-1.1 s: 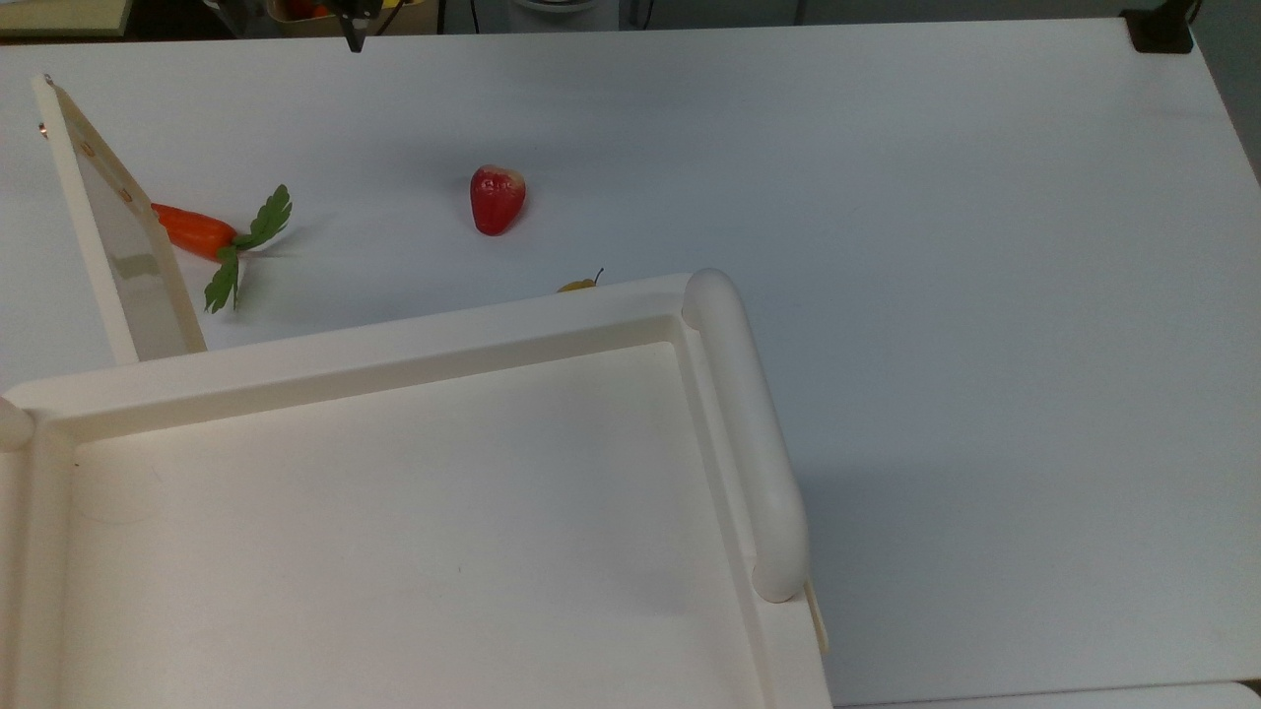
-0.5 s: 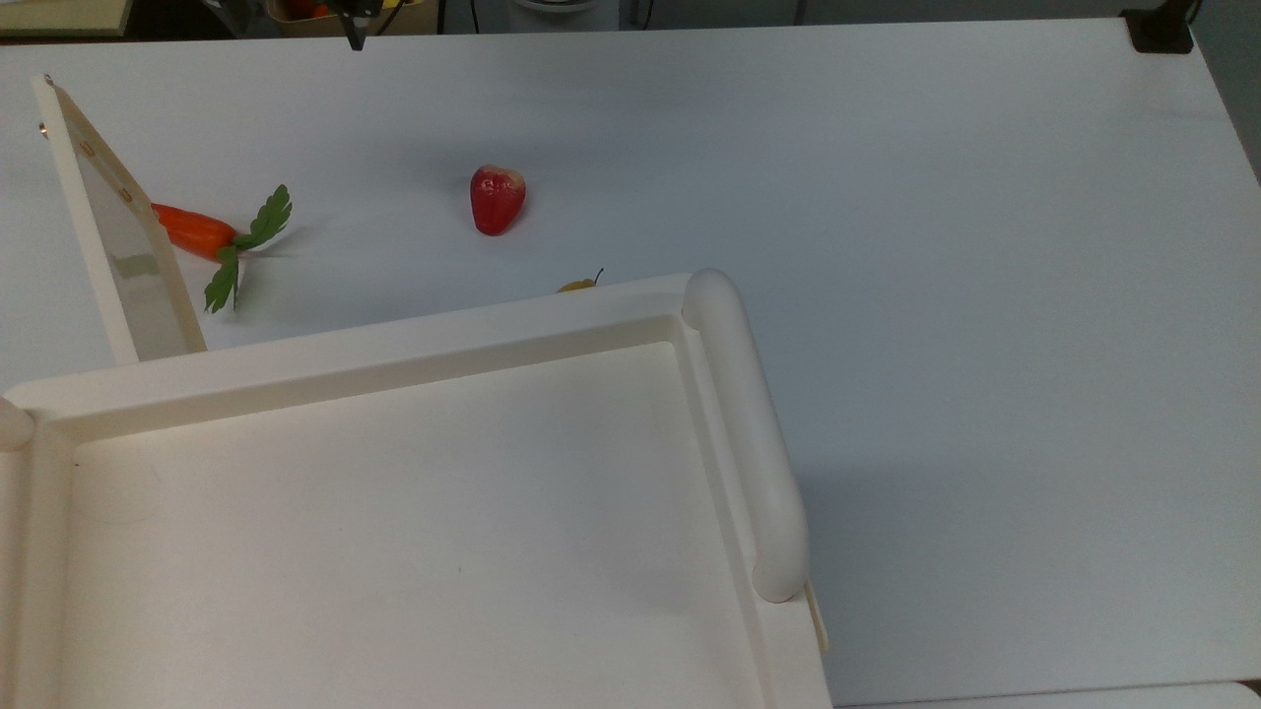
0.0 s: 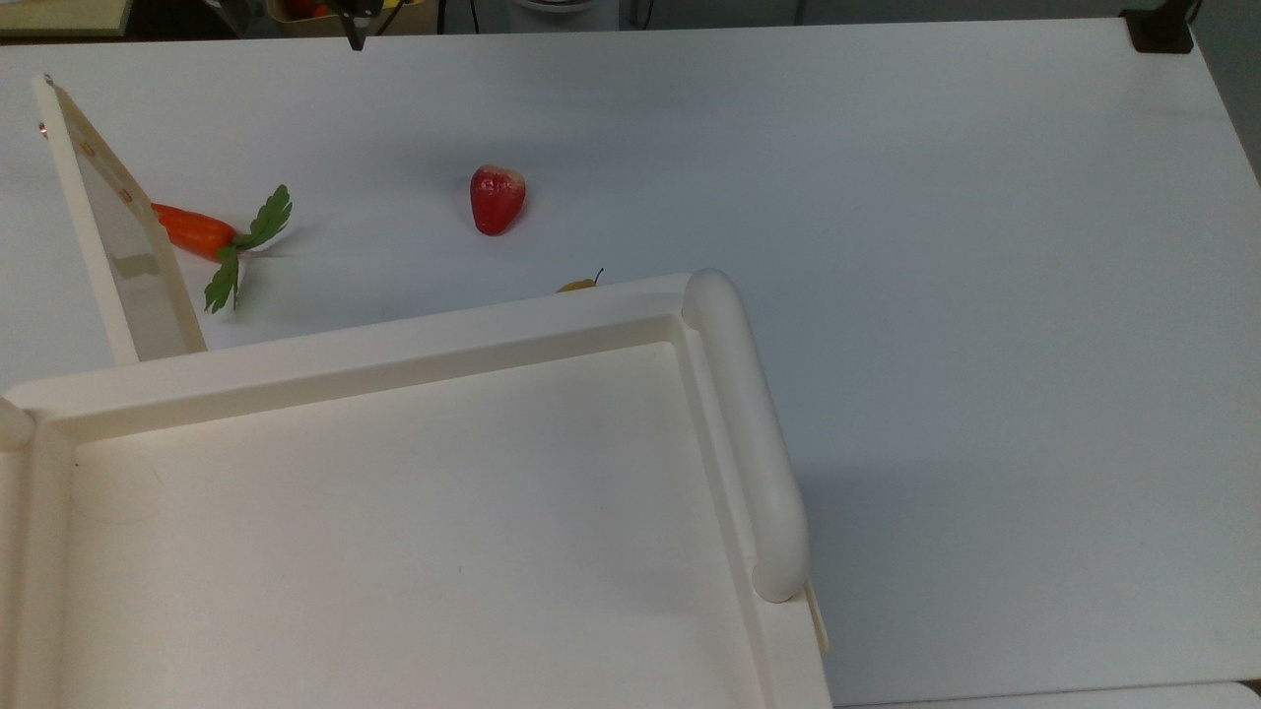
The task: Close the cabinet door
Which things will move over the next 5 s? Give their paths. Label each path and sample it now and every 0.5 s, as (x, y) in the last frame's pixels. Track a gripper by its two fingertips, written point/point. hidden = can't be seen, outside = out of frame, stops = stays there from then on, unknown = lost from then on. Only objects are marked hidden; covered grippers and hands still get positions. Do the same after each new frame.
white cabinet door: (136, 272) (136, 272) (136, 272) (136, 272) (136, 272) (136, 272) (136, 272) (136, 272) (136, 272) (154, 279) (263, 315)
white cabinet: (394, 551) (394, 551) (394, 551) (394, 551) (394, 551) (394, 551) (394, 551) (394, 551) (394, 553) (393, 562) (386, 583)
black robot gripper: (238, 33)/(357, 49) (238, 33)/(356, 49) (235, 33)/(353, 49) (229, 30)/(345, 47) (243, 41)/(359, 58) (253, 60)/(364, 74) (185, 43)/(238, 48) (73, 61)/(80, 65) (6, 131)/(10, 135) (44, 207)/(59, 205) (169, 243)/(183, 243)

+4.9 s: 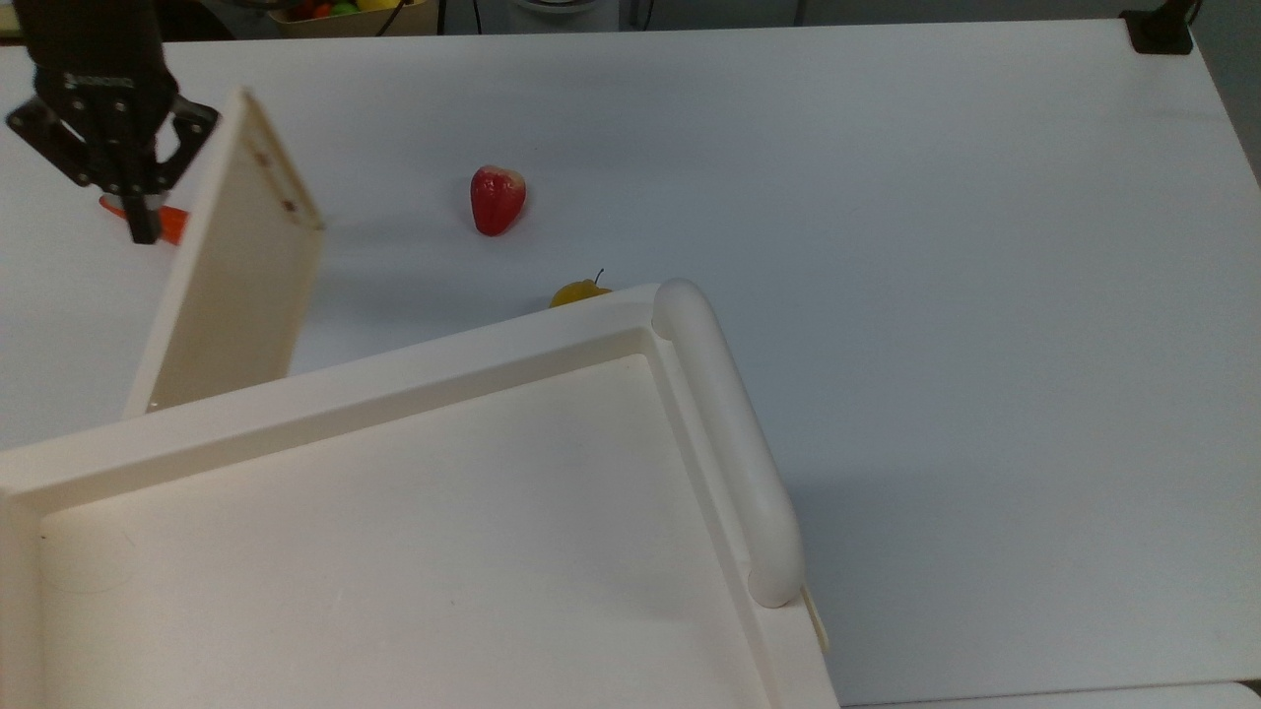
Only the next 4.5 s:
white cabinet door: (233, 303) (338, 350) (378, 390) (378, 390) hidden hidden hidden hidden hidden hidden
black robot gripper: (138, 240)/(152, 240) (269, 255)/(282, 253) (396, 279)/(408, 279) (440, 337)/(453, 335) (487, 382)/(501, 380) (498, 386)/(512, 384) (518, 388)/(532, 386) (530, 374)/(544, 372) (474, 216)/(493, 214) (387, 95)/(464, 99)

